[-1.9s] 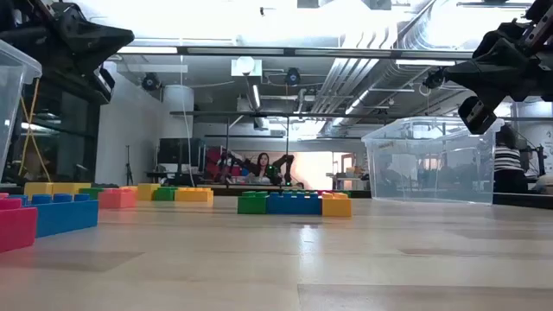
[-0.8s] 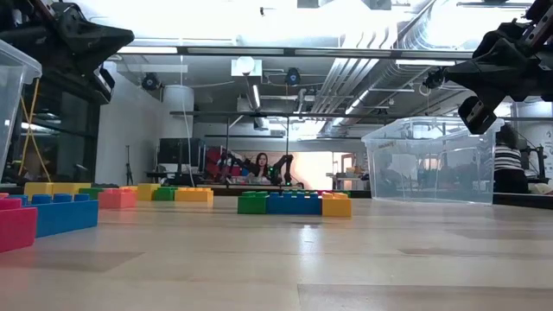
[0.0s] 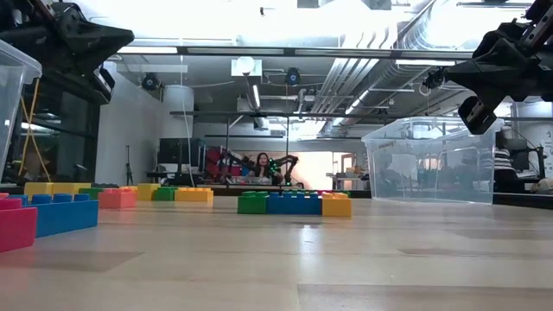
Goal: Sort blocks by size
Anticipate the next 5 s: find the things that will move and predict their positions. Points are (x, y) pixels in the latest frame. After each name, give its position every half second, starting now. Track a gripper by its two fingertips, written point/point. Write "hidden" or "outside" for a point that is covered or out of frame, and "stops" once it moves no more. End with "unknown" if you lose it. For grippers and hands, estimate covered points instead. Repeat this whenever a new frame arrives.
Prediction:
small blue block: hidden hidden hidden hidden hidden hidden hidden hidden (434, 56) (426, 98) (425, 194)
robot's right gripper: (444, 78)/(444, 78) (444, 78)/(444, 78) (426, 57)/(426, 57) outside outside outside outside outside (414, 49)/(428, 60) (410, 93)/(426, 94) (385, 75)/(413, 86)

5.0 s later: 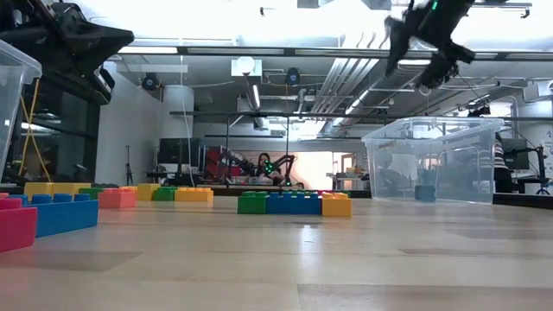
long green block: (294, 196) (294, 196) (294, 196) (294, 196) (294, 196) (294, 196) (328, 107) (411, 111) (452, 178) (459, 196) (460, 196)
robot's right gripper: (385, 75)/(413, 86) outside/(337, 34) (282, 126)/(313, 135) (272, 180)/(303, 182) (274, 195)/(305, 196) (283, 202)/(297, 202) (319, 115)/(330, 112) (411, 108)/(425, 106) (410, 126)/(435, 123) (366, 90)/(388, 101) (343, 123)/(381, 140)

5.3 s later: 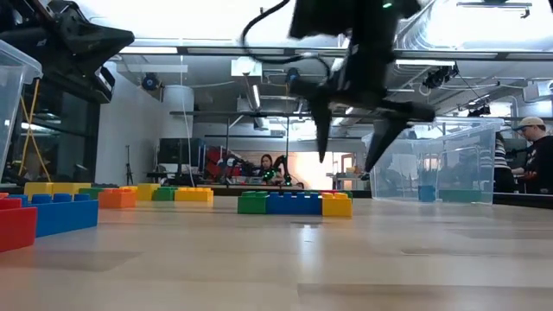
yellow block: (337, 205) (337, 205) (346, 205) (360, 189) (367, 132) (427, 117) (449, 157) (457, 186) (448, 194) stops
green block: (252, 203) (252, 203) (252, 203) (252, 203) (252, 203) (252, 203) (252, 203) (252, 203) (252, 203) (250, 203) (261, 188)
robot's right gripper: (321, 165)/(363, 173) (316, 195)/(359, 197) (330, 216)/(372, 218) (338, 207)/(358, 208) (349, 118)/(362, 120) (413, 115)/(425, 112) (374, 101)/(400, 99) (259, 95)/(293, 122) (238, 170)/(282, 179) (228, 205)/(276, 209) (244, 209)/(269, 210)

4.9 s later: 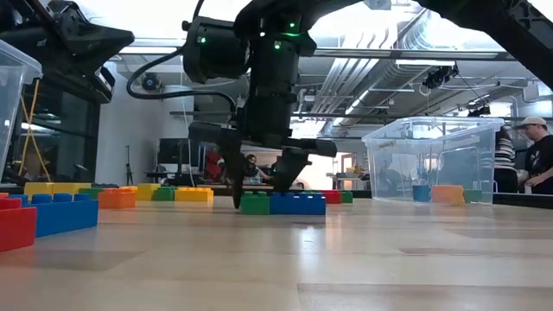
green block: (256, 203) (280, 127) (409, 107) (447, 168) (430, 192) (430, 194) (430, 194) (430, 194) (430, 194) (424, 194) (417, 194)
long blue block: (297, 204) (316, 204) stops
green block: hidden hidden hidden hidden hidden hidden hidden hidden (537, 107) (417, 108) (412, 128)
robot's right gripper: (239, 208)/(272, 210) (269, 130)/(283, 130) (401, 102)/(412, 97) (419, 116)/(446, 115) (463, 80)/(494, 90) outside outside outside (515, 122)/(541, 130) (404, 103)/(418, 103) (399, 109)/(415, 110)

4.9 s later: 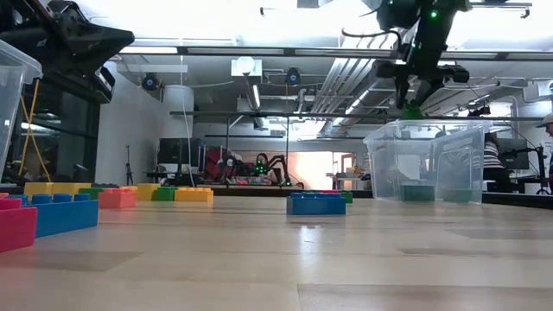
green block: (412, 113) (413, 186) hidden hidden hidden hidden hidden hidden hidden hidden hidden
red block: (327, 197) (327, 197) (327, 197) (327, 197) (327, 197) (327, 197) (327, 188) (340, 140) (394, 103) (412, 129) (405, 154)
robot's right gripper: (399, 108)/(412, 109) (359, 88)/(384, 100) (309, 143)/(342, 152) (316, 194)/(346, 191) (316, 194)/(342, 192) (316, 206)/(341, 204) (322, 205)/(335, 203) (326, 143)/(337, 142) (414, 100)/(426, 96) (402, 114)/(428, 107) (306, 40)/(325, 65)

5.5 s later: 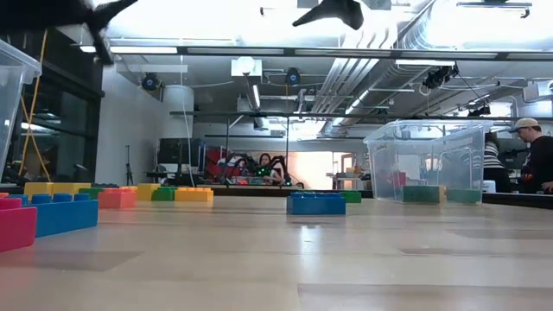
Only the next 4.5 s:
yellow block: (194, 194) (194, 194) (194, 194) (194, 192) (193, 191) (239, 158) (315, 103) (388, 82) (425, 162) (427, 183)
robot's left gripper: outside (196, 124)/(199, 121) (215, 165)/(210, 169) (208, 183)/(200, 189) (197, 196)/(188, 201) (211, 193)/(211, 193) (323, 63)/(324, 61) (398, 68)/(401, 65) (407, 97)/(419, 89) (285, 94)/(294, 88)
robot's right gripper: outside/(293, 26) (312, 34)/(328, 57) (354, 46)/(363, 60) (349, 47)/(360, 61) (348, 47)/(361, 62) (347, 37)/(360, 54) outside/(365, 0) outside/(366, 5) stops

